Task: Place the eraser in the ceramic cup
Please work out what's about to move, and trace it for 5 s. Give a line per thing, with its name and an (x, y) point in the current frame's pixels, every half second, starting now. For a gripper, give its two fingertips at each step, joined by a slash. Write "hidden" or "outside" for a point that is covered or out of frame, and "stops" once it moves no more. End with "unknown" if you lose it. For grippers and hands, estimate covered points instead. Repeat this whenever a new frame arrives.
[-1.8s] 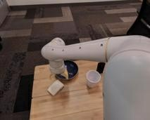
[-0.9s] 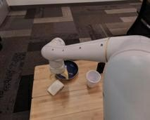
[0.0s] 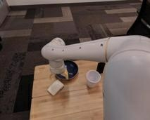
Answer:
robot's right gripper: (53, 78)/(68, 77) (53, 78)/(68, 77) (53, 78)/(68, 77) (53, 78)/(68, 77) (53, 78)/(68, 77) (53, 78)/(68, 77) (53, 78)/(68, 77) (54, 78)/(68, 76) (62, 72)/(76, 71) (79, 65)/(93, 64) (79, 64)/(93, 63)

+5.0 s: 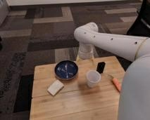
black eraser: (101, 67) (101, 67) (101, 67) (101, 67) (101, 67) (101, 67) (101, 67) (101, 67) (101, 67) (99, 64) (97, 59)
robot's right gripper: (79, 64)/(93, 63) (81, 64)/(95, 63) (89, 62)/(103, 61) (98, 61)/(111, 57) (98, 63)/(110, 58) (98, 64)/(109, 59) (97, 66)/(108, 61) (96, 67)/(108, 64) (99, 67)/(103, 65) (100, 62)/(101, 62) (97, 57)/(98, 57)

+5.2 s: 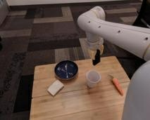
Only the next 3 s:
black eraser: (96, 58) (87, 65) (94, 67) (94, 71) (94, 72) stops
robot's right gripper: (96, 56)/(97, 55) (89, 63)/(90, 62) (94, 65)/(95, 64) (96, 69)/(97, 68) (95, 70)/(96, 70) (95, 71)/(97, 69) (91, 73)/(100, 67)

